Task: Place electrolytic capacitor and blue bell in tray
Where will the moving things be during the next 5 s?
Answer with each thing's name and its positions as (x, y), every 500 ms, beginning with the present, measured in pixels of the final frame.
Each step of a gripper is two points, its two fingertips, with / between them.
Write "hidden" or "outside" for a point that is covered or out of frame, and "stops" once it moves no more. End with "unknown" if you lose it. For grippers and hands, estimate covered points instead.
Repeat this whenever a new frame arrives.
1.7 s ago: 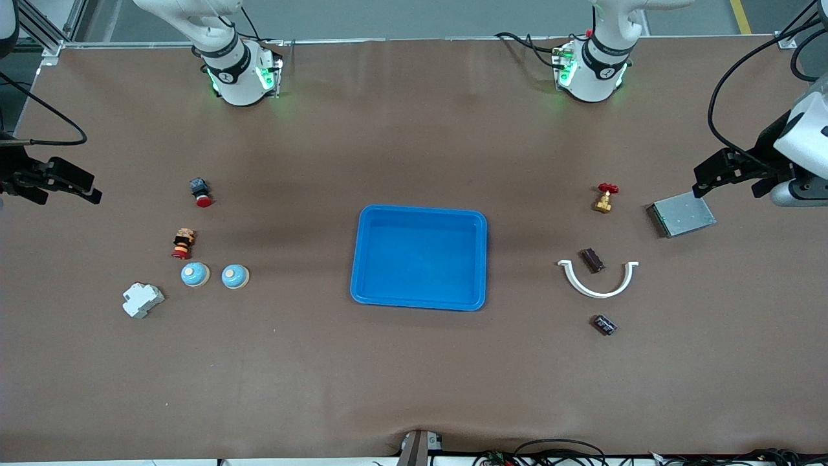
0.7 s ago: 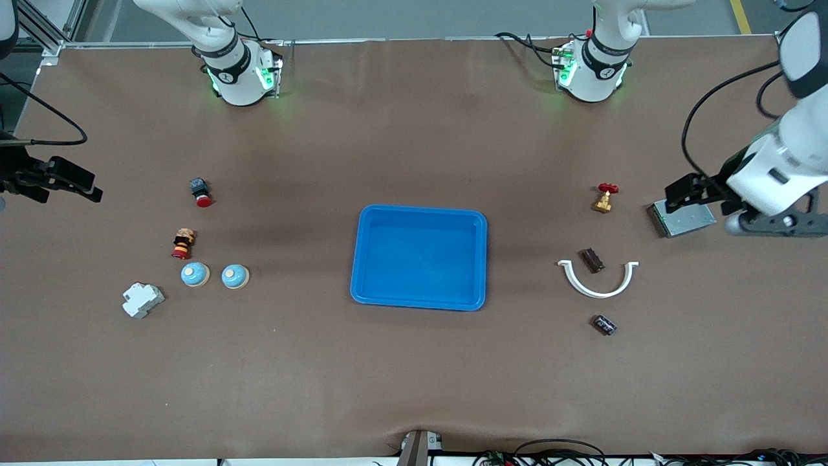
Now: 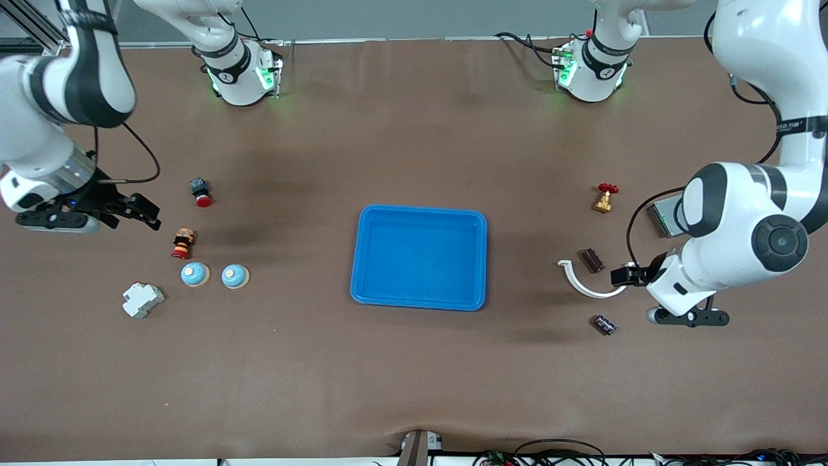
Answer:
blue bell: (195, 274) (195, 274) (195, 274) (195, 274) (194, 274) (198, 276) (233, 265) (291, 249) (342, 240) (378, 241) (386, 236)
dark brown electrolytic capacitor: (591, 260) (591, 260) (591, 260) (591, 260) (591, 260) (591, 260) (591, 260) (592, 260) (593, 260) (591, 260) (565, 250)
robot's left gripper: (616, 283)/(657, 284) (601, 294)/(639, 292) (590, 287)/(625, 281) (593, 266)/(627, 258) (591, 257)/(622, 248) (583, 258)/(613, 249) (584, 263)/(613, 254) (582, 263)/(608, 254) (588, 261)/(597, 257) (585, 261)/(595, 258) (592, 253)/(603, 251)
robot's right gripper: (118, 226)/(157, 227) (152, 250)/(185, 253) (164, 270)/(196, 274) (171, 271)/(202, 275) (179, 271)/(209, 273) (187, 276)/(209, 278) (219, 257)/(243, 265) (286, 239)/(306, 254) (342, 226)/(359, 243) (373, 229)/(389, 246) (387, 221)/(402, 238)

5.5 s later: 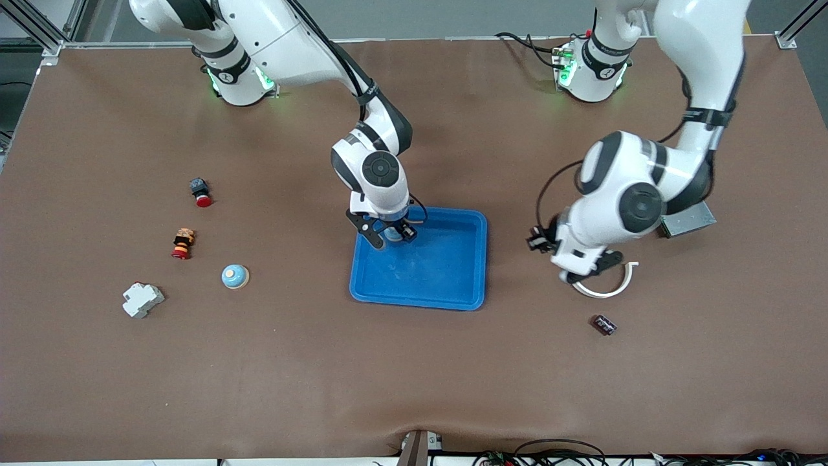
dark brown electrolytic capacitor: (540, 241) (475, 231) (455, 238) (450, 243) (449, 245) (451, 246) stops
robot's left gripper: (532, 240)/(543, 236) (469, 224)/(479, 217) (459, 241)/(467, 234) (442, 238)/(450, 232) (448, 244)/(457, 238) (453, 245)/(461, 239) (448, 248)/(467, 235) (450, 253)/(477, 233) (488, 260)/(521, 244) (559, 286)/(598, 281) (581, 316)/(619, 311)
robot's right gripper: (390, 220)/(405, 237) (385, 229)/(400, 246) (380, 231)/(401, 254) (356, 243)/(380, 267) (304, 248)/(331, 268) (244, 253)/(273, 268) (208, 259)/(238, 270) (207, 267)/(237, 278) (216, 269)/(245, 280) (224, 270)/(250, 279) (230, 272)/(249, 279)

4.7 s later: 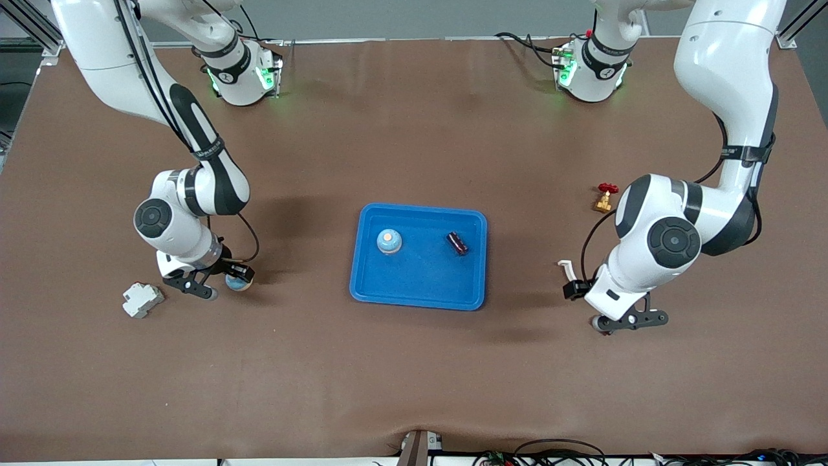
blue bell: (238, 278) (254, 274) (296, 273) (335, 275) (360, 277) (371, 278) (380, 278) stops
robot's left gripper: (573, 296)/(612, 292) (586, 323)/(623, 319) (580, 330)/(616, 328) (583, 332)/(619, 332) (607, 339)/(641, 334) (610, 340)/(645, 332) (614, 328)/(649, 318) (602, 329)/(629, 309) (592, 336)/(618, 318) stops
robot's right gripper: (228, 272)/(247, 279) (243, 267)/(263, 277) (294, 261)/(312, 275) (331, 261)/(347, 278) (361, 265)/(375, 283) (378, 262)/(392, 279) (376, 265)/(390, 282) (376, 267)/(390, 283) (372, 264)/(394, 288) (336, 277)/(361, 302) (265, 269)/(296, 289)

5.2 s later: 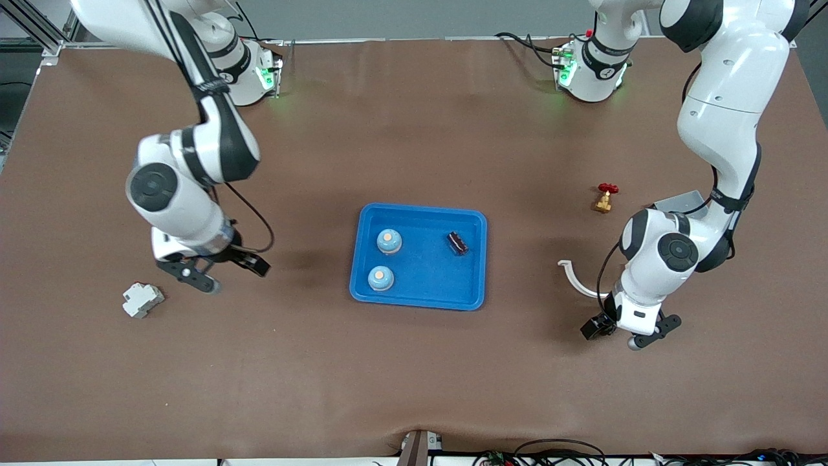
black electrolytic capacitor: (603, 325) (603, 325) (601, 328) (600, 328) (594, 322) (553, 298) (489, 279) (474, 280) (458, 281) stops
robot's left gripper: (587, 336)/(614, 320) (588, 335)/(612, 321) (592, 333)/(606, 326) (594, 332)/(605, 327) (595, 327)/(606, 323) (557, 303)/(570, 298) (478, 275)/(488, 268) (459, 276)/(468, 269) (460, 284)/(469, 277) (457, 284)/(467, 276) (451, 291)/(474, 273)
robot's right gripper: (229, 256)/(262, 273) (164, 233)/(199, 240) (120, 200)/(155, 200) (104, 152)/(142, 150) (81, 107)/(127, 106) (76, 84)/(128, 87) (33, 71)/(92, 75) (2, 103)/(64, 109) (2, 141)/(59, 151) outside/(50, 165) (4, 165)/(60, 175)

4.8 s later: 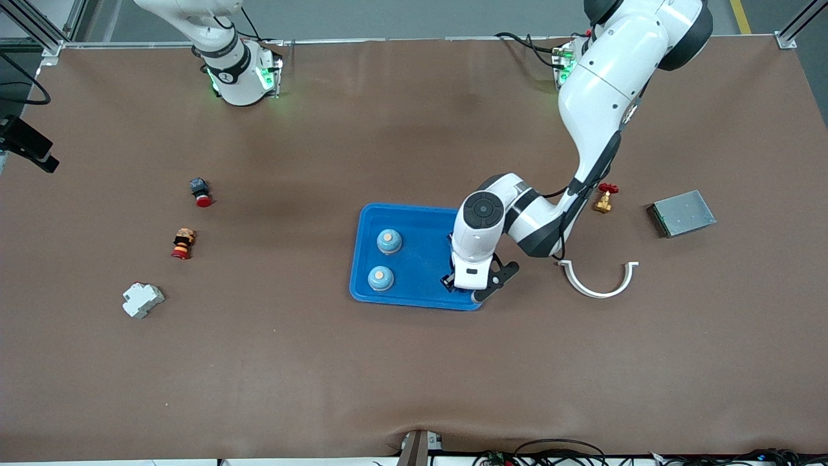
robot's left gripper: (455, 286)/(469, 274) (454, 298)/(482, 279) (489, 276)/(527, 261) (583, 252)/(628, 243) (648, 252)/(695, 247) (680, 253)/(728, 249) (675, 244)/(722, 241) (692, 244)/(740, 242) (705, 241)/(755, 238) (696, 244)/(745, 243) (693, 246)/(742, 244)
robot's right gripper: outside/(53, 168) (5, 167)/(61, 177) (14, 167)/(67, 176) (31, 166)/(81, 173) (34, 165)/(83, 172) (38, 161)/(87, 168) stops

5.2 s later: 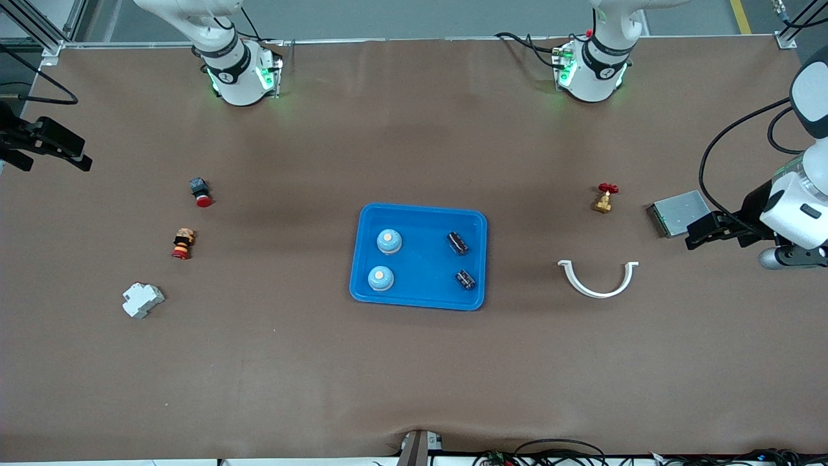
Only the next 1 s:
robot's left gripper: (689, 247)/(737, 244) (699, 237)/(749, 234) (699, 233)/(749, 231)

